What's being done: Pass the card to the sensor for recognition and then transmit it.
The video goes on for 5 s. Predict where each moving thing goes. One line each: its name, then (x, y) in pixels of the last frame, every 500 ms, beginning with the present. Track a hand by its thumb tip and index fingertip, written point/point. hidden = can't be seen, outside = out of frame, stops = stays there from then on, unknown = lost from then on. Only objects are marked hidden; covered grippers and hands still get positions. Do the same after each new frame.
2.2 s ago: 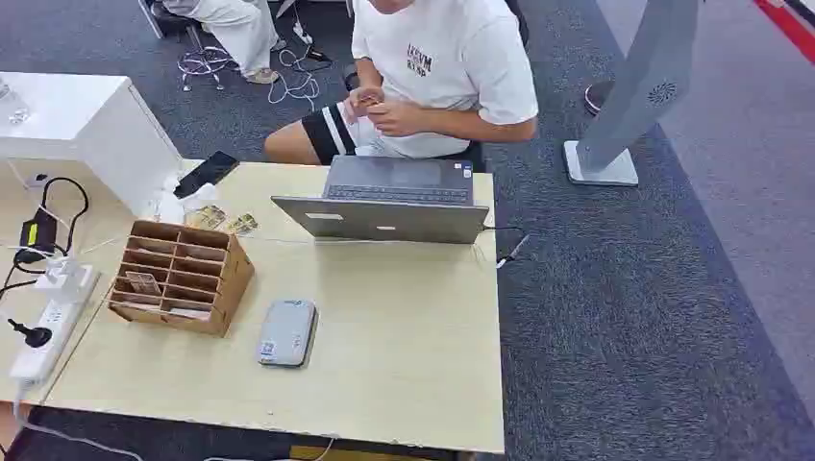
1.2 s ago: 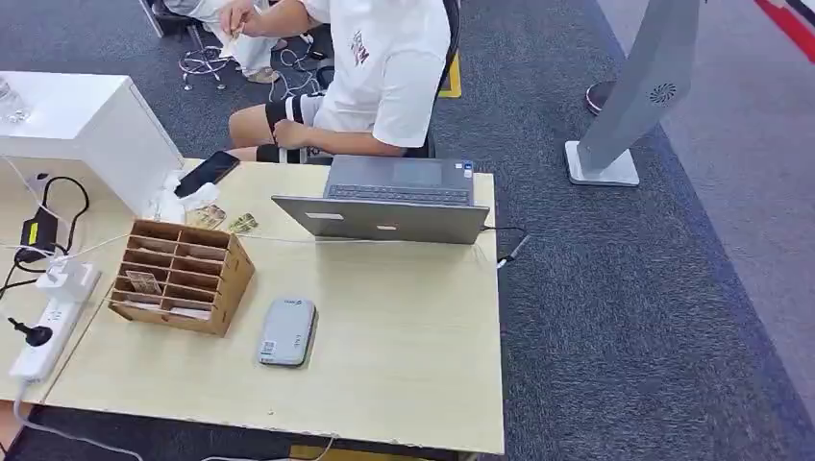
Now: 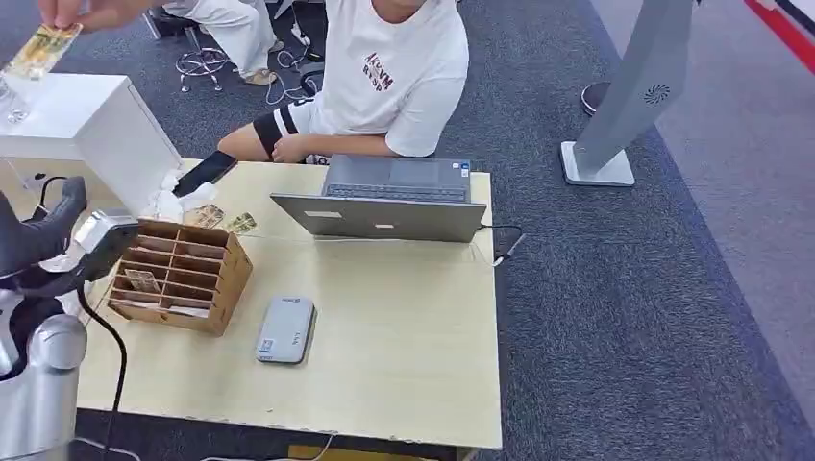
yellow printed card: (42, 51) (150, 129) (185, 144) (188, 137) (214, 171) (254, 247) (271, 296) (272, 312) (275, 294) (278, 275) (255, 149)
five-fingered robot hand: (75, 181)/(0, 159) (160, 165)/(114, 74) (187, 156)/(168, 90) (189, 143)/(178, 120) (219, 176)/(213, 161) (257, 253)/(255, 238) (274, 301)/(273, 287) (276, 316)/(276, 302) (278, 299)/(278, 284) (280, 281)/(280, 266) (252, 157)/(246, 136)
human hand on the left: (65, 25)/(50, 25) (166, 109)/(151, 109) (200, 134)/(186, 135) (211, 137)/(193, 130) (303, 125)/(291, 125) (326, 101)/(317, 102) (333, 91)/(323, 89) (339, 93)/(329, 90) (329, 100)/(319, 100) (318, 107)/(309, 110) (303, 84)/(303, 98)
human hand on the right: (278, 143)/(273, 154) (275, 141)/(270, 153) (273, 141)/(269, 153) (273, 140)/(269, 153) (268, 146)/(262, 156) (278, 144)/(267, 156) (303, 137)/(291, 147) (328, 128)/(317, 135) (319, 125)/(311, 134) (309, 122)/(306, 134) (287, 130)/(281, 145)

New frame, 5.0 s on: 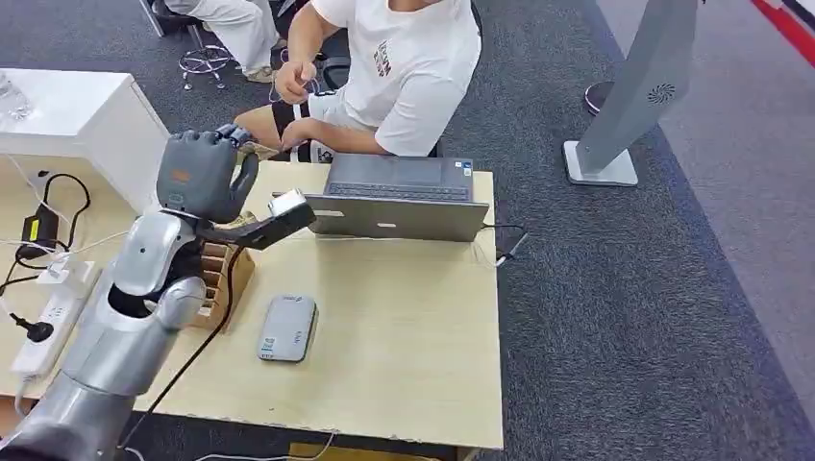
yellow printed card: (255, 149) (248, 121) (238, 122) (265, 187) (257, 197) stops
five-fingered robot hand: (252, 157)/(246, 136) (246, 126)/(241, 108) (238, 132)/(230, 111) (256, 171)/(229, 83) (259, 306)/(244, 236) (225, 338)/(217, 262) (201, 345)/(193, 267) (183, 335)/(172, 257) (180, 340)/(171, 264) (172, 338)/(163, 262) (167, 324)/(157, 252)
human hand on the left: (303, 84)/(303, 98) (259, 118)/(250, 127) (252, 125)/(243, 136) (260, 168)/(248, 174) (288, 124)/(279, 131) (296, 127)/(285, 134) stops

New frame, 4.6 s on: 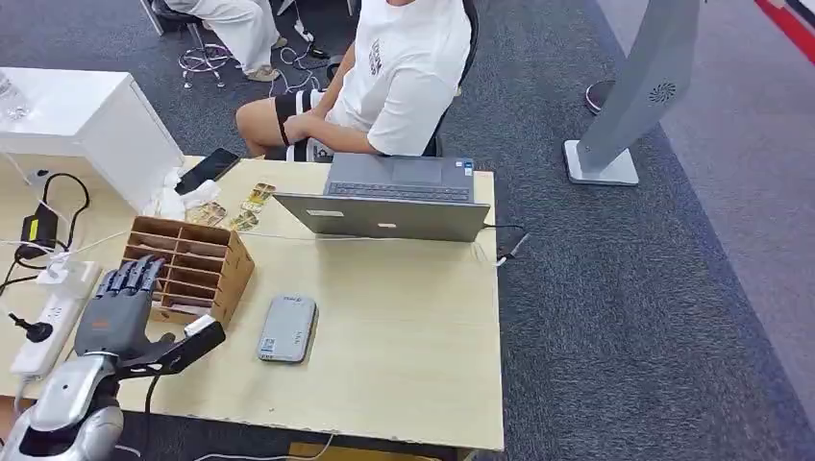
pale brown printed card: (143, 283) (143, 283) hidden hidden (173, 301) (190, 284) (214, 191) (215, 153) (216, 128) (208, 173) (163, 283)
five-fingered robot hand: (171, 337)/(162, 261) (166, 321)/(155, 250) (172, 319)/(163, 249) (173, 313)/(167, 263) (171, 304)/(171, 287) (182, 287)/(181, 270) (199, 194)/(197, 176) (201, 157)/(199, 140) (207, 133)/(198, 103) (207, 170)/(163, 85) (141, 275)/(31, 186)
human hand on the left: (298, 126)/(287, 134) (298, 126)/(287, 134) (298, 126)/(287, 134) (298, 126)/(287, 134) (298, 126)/(287, 134) (298, 126)/(287, 134) (265, 107)/(256, 110) (243, 115)/(237, 121) (223, 127)/(218, 134) (201, 166)/(192, 171) (145, 273)/(126, 270)
human hand on the right: (288, 124)/(285, 138) (285, 125)/(283, 139) (286, 125)/(284, 139) (287, 125)/(284, 139) (288, 125)/(285, 139) (288, 125)/(285, 139) (267, 111)/(256, 120) (250, 121)/(241, 130) (239, 131)/(232, 141) (251, 140)/(245, 152) (259, 140)/(256, 154)

